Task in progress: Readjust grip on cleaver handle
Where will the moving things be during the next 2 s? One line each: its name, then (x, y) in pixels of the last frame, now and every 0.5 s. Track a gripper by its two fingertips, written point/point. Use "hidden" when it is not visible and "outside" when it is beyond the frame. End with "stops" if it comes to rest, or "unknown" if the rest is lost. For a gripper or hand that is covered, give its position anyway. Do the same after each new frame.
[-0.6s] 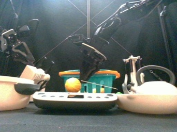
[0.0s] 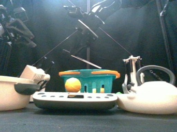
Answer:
toy cleaver with white blade and dark handle: (82, 60) (72, 50) (67, 47) (67, 48) (66, 49)
left gripper: (34, 37)/(36, 46) (45, 28)/(46, 37) (48, 34)/(49, 41) (50, 36)/(50, 39) (50, 36)/(50, 39)
right gripper: (70, 55)/(72, 54) (58, 46)/(60, 44) (51, 43)/(54, 41) (51, 41)/(55, 40) (53, 32)/(58, 34)

